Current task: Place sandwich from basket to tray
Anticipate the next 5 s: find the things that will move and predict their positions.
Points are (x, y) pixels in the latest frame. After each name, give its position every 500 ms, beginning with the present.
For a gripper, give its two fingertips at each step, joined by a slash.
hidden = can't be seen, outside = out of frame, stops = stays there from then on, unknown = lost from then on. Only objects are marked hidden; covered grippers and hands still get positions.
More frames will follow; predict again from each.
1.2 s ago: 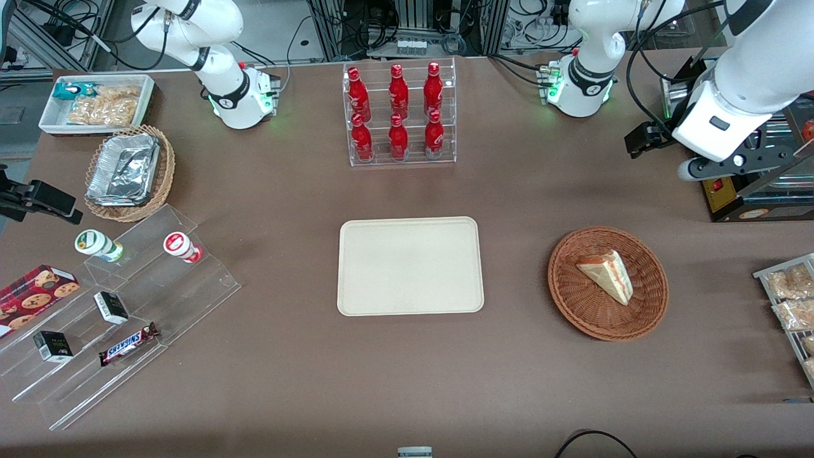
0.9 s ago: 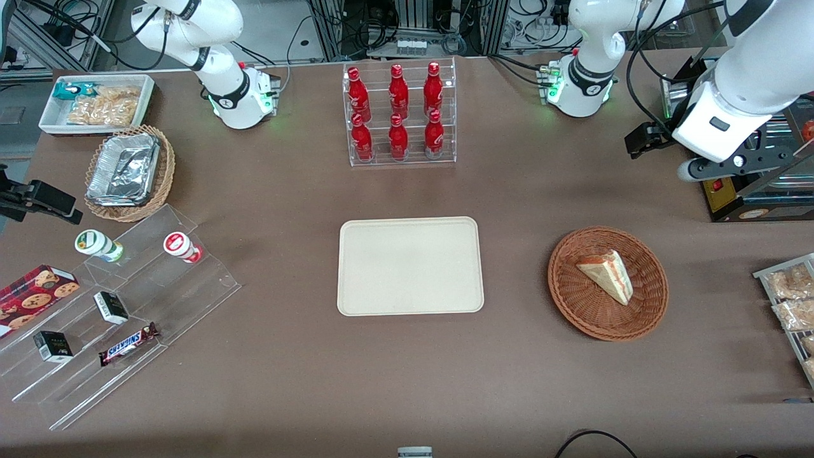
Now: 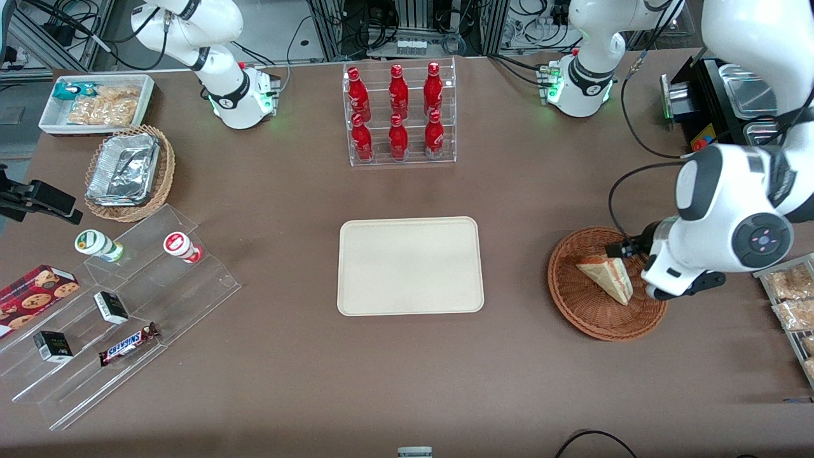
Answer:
wrapped triangular sandwich: (608, 275) (608, 275) (608, 275) (591, 274) (539, 270) (486, 267) (446, 266) (430, 271) (416, 276) stops
gripper: (612, 246)/(652, 235) (590, 276)/(622, 257) (594, 283)/(622, 262) (592, 282)/(607, 267) (585, 287)/(593, 281) (489, 266)/(496, 264) (427, 250)/(436, 249) (416, 268)/(425, 267) (408, 264)/(425, 262) (401, 270)/(435, 265) (447, 275)/(486, 266)

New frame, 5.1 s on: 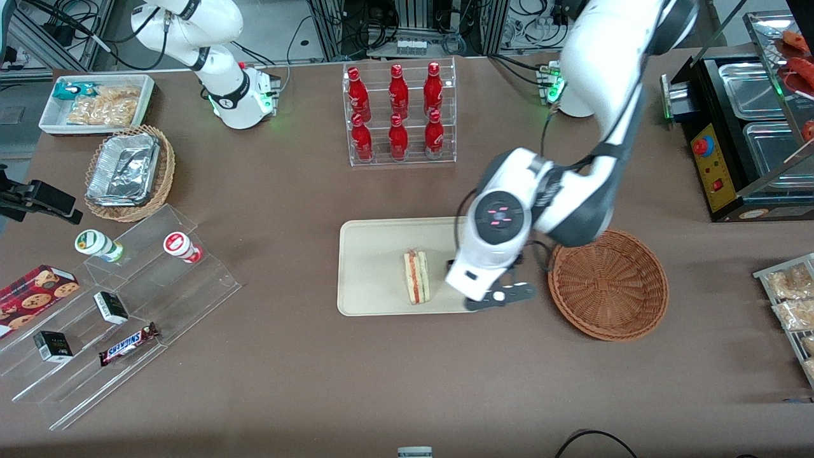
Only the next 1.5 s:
gripper: (465, 275)/(505, 266) (587, 230)/(634, 222) (659, 179)/(711, 172) (665, 162)/(719, 155)

